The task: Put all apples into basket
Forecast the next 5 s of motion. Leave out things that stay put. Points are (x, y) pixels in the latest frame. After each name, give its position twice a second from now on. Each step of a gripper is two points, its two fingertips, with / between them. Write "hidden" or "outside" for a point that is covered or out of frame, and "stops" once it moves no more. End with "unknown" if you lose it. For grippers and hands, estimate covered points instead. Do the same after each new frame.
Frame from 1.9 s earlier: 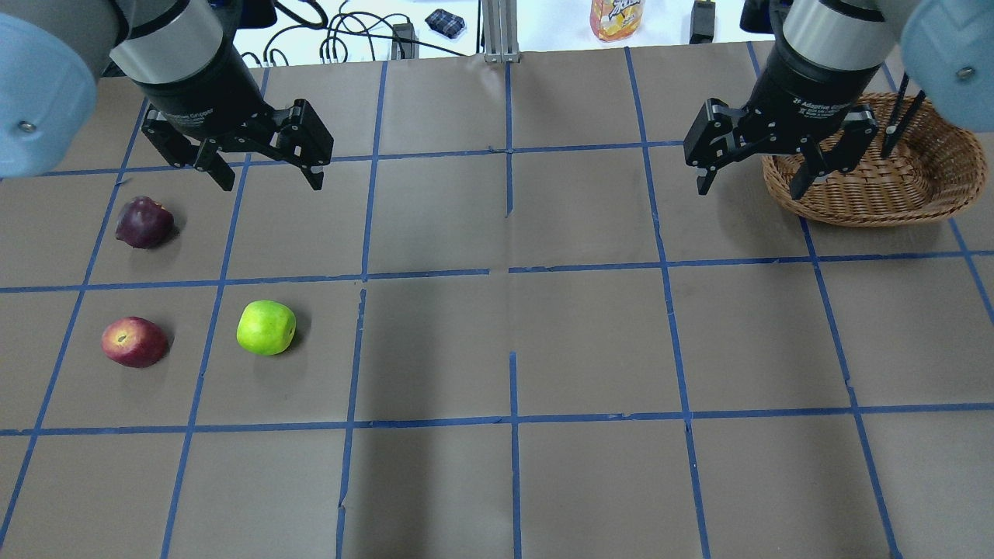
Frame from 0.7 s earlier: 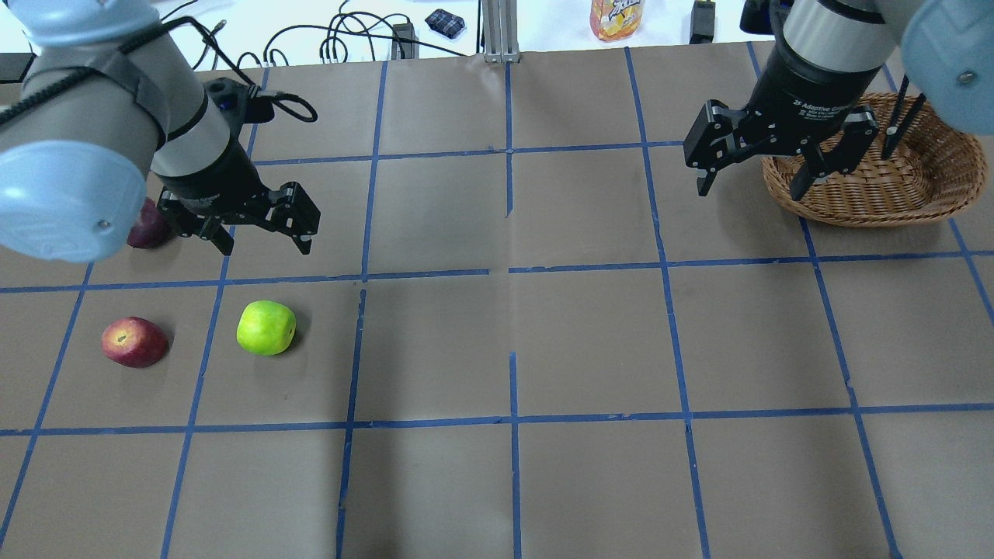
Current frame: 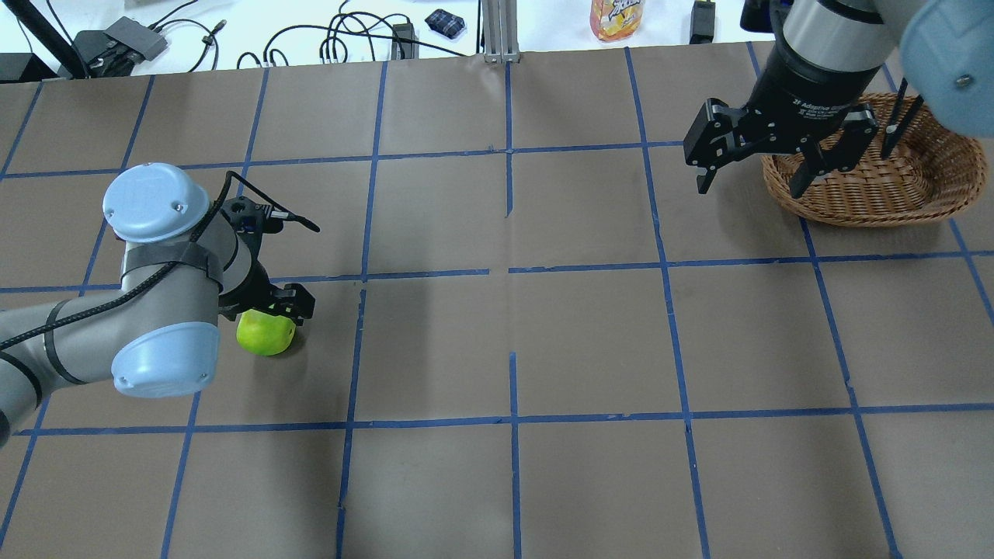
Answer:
green apple: (266, 328) (266, 328) (267, 326) (281, 309) (384, 281) (472, 256) (505, 247) stops
robot's left gripper: (239, 314)/(299, 319) (237, 329)/(295, 332) (244, 325)/(291, 327) (262, 307)/(306, 305) (362, 287)/(403, 272) (460, 256)/(496, 233) (485, 254)/(521, 229) (461, 227)/(510, 196) (347, 217)/(408, 197) (181, 247)/(247, 244) (117, 301)/(174, 304)
robot's right gripper: (703, 188)/(788, 192) (704, 189)/(788, 193) (703, 191)/(788, 194) (703, 191)/(788, 195) (703, 191)/(788, 195) (702, 195)/(786, 199) (699, 202)/(783, 207) (692, 216)/(773, 222) (631, 208)/(705, 208) (547, 218)/(610, 210) (516, 228)/(572, 215)

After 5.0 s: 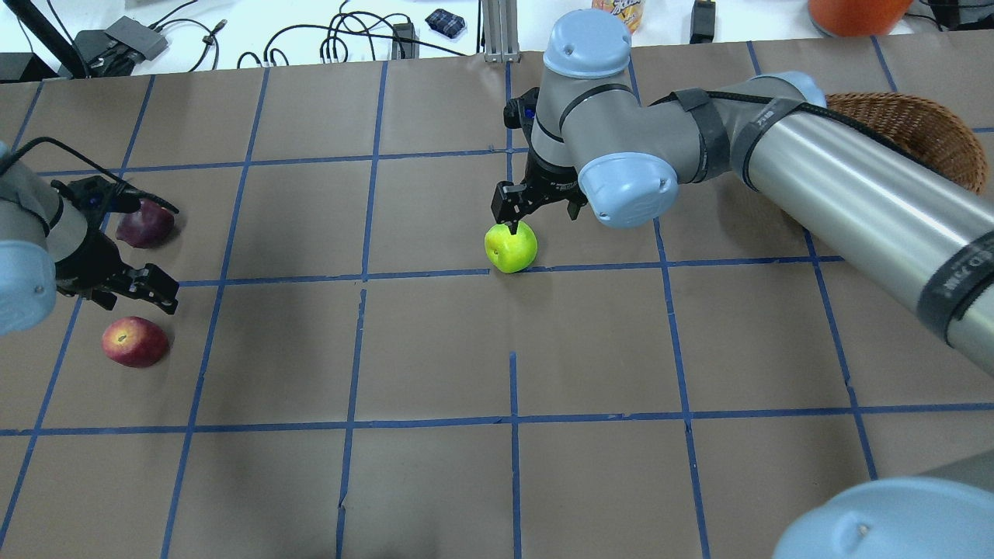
green apple: (509, 245) (509, 245) (509, 245) (509, 245) (509, 245) (551, 210) (720, 145) (835, 136) (920, 151) (925, 160) (916, 163)
red apple: (135, 342) (135, 342) (135, 341) (134, 337) (165, 313) (253, 299) (371, 273) (442, 262) (495, 257) (503, 252) (503, 252)
robot's left gripper: (115, 305)/(172, 308) (100, 329)/(153, 337) (113, 332)/(158, 342) (114, 328)/(156, 337) (143, 303)/(188, 309) (225, 294)/(272, 290) (342, 276)/(385, 259) (454, 266)/(490, 240) (482, 262)/(517, 236) (455, 249)/(503, 222) (352, 233)/(409, 218)
robot's right gripper: (514, 229)/(570, 216) (502, 233)/(552, 218) (496, 234)/(546, 219) (490, 239)/(539, 226) (489, 248)/(532, 238) (516, 219)/(557, 212) (694, 133)/(741, 133) (875, 130)/(927, 126) (916, 149)/(966, 143) (908, 155)/(958, 150) (905, 143)/(968, 138)

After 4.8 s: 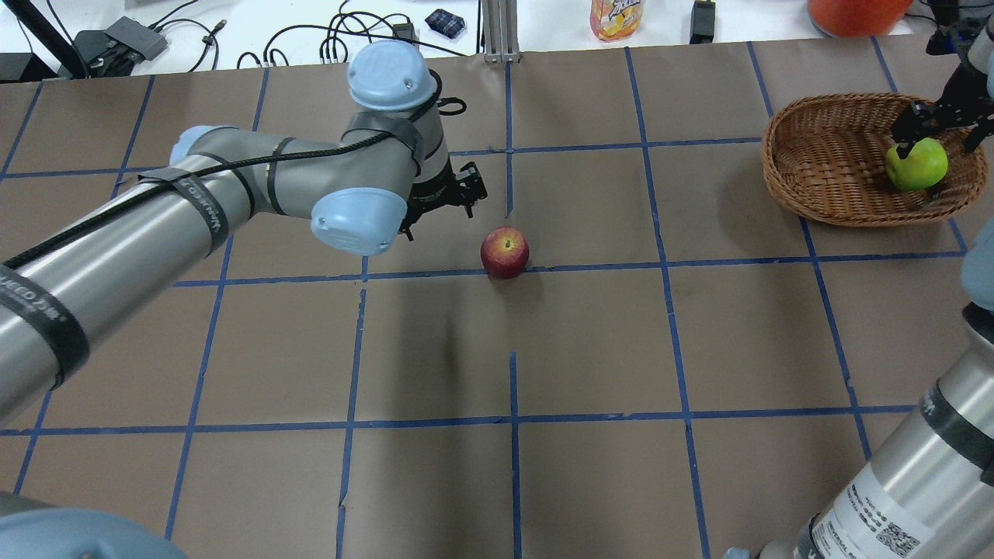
red apple: (503, 252) (503, 252) (503, 252) (503, 252) (503, 252) (503, 252) (502, 252) (503, 244) (528, 195) (682, 120) (838, 107)
dark purple apple: hidden (144, 224) (144, 224) (144, 224) (144, 224) (144, 223) (158, 226) (201, 233) (300, 241) (427, 248) (498, 271)
robot's left gripper: (410, 235)/(463, 214) (261, 230)/(322, 226) (123, 237)/(183, 244) (97, 221)/(147, 238) (112, 206)/(157, 227) (123, 212)/(166, 231) (128, 210)/(170, 225) (177, 229)/(224, 235) (275, 239)/(325, 233) (418, 247)/(466, 229) (471, 279)/(514, 256)
robot's right gripper: (906, 152)/(967, 146) (860, 122)/(922, 124) (663, 131)/(724, 136) (549, 168)/(609, 179) (489, 204)/(542, 220) (489, 229)/(541, 245) (480, 241)/(530, 257) (478, 246)/(521, 260) (506, 189)/(550, 206) (666, 105)/(715, 117) (820, 109)/(873, 109)

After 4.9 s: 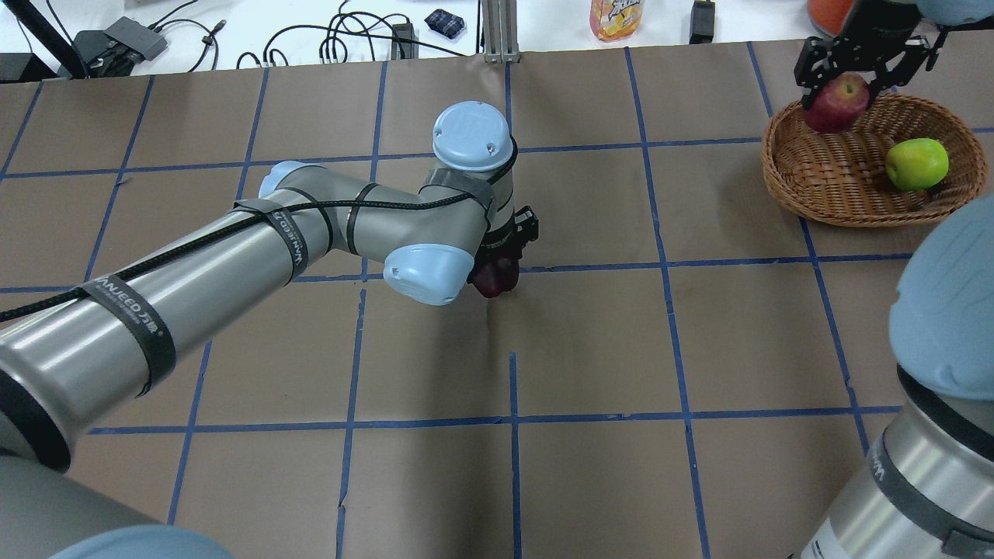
red apple: (836, 102) (849, 127) (862, 151) (861, 167) (857, 174) (857, 174) (857, 174) (857, 174) hidden hidden (857, 174)
dark purple apple: (495, 272) (508, 267) (519, 262) stops
robot's left gripper: (468, 275)/(512, 253) (488, 278)/(528, 252) (483, 267)/(530, 238) (430, 250)/(490, 234) (347, 246)/(419, 239) (265, 221)/(343, 222) (252, 214)/(332, 216) (247, 210)/(328, 211) stops
robot's right gripper: (805, 104)/(858, 105) (841, 133)/(892, 130) (838, 153)/(887, 150) (837, 172)/(888, 169) (844, 152)/(905, 149) (753, 104)/(814, 98) (594, 136)/(649, 123) (519, 191)/(569, 173) (499, 228)/(547, 209) (494, 256)/(543, 237) (495, 263)/(543, 244)

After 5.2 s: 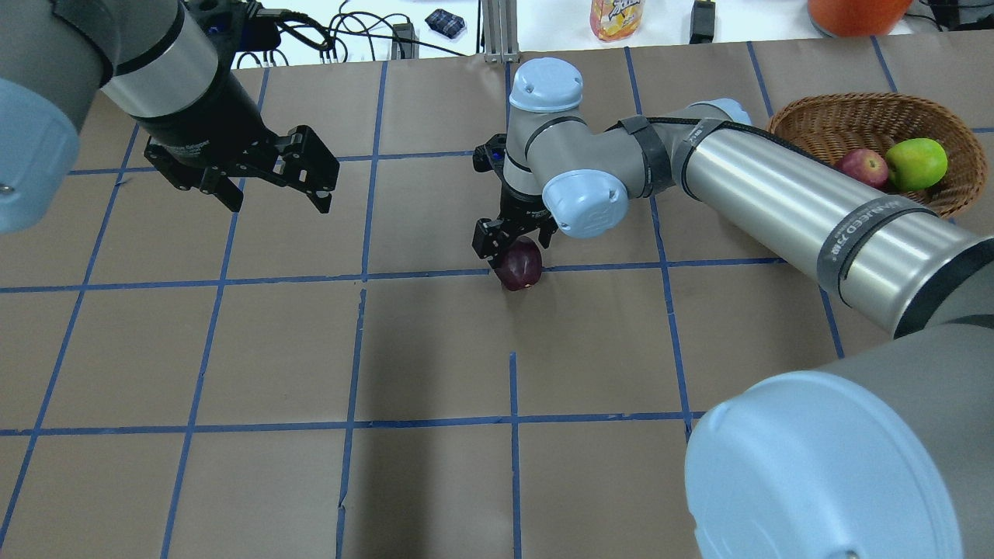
dark purple apple: (517, 261) (549, 225) (581, 188) (674, 164) (781, 143) (818, 152) (813, 162) stops
robot's right gripper: (495, 264)/(542, 246) (499, 262)/(540, 245) (539, 202)/(583, 189) (687, 110)/(737, 107) (784, 119)/(838, 115) (793, 147)/(843, 144) (791, 151)/(849, 146) (807, 139)/(871, 135) (761, 116)/(834, 120) (682, 159)/(762, 162) (683, 184)/(767, 186)

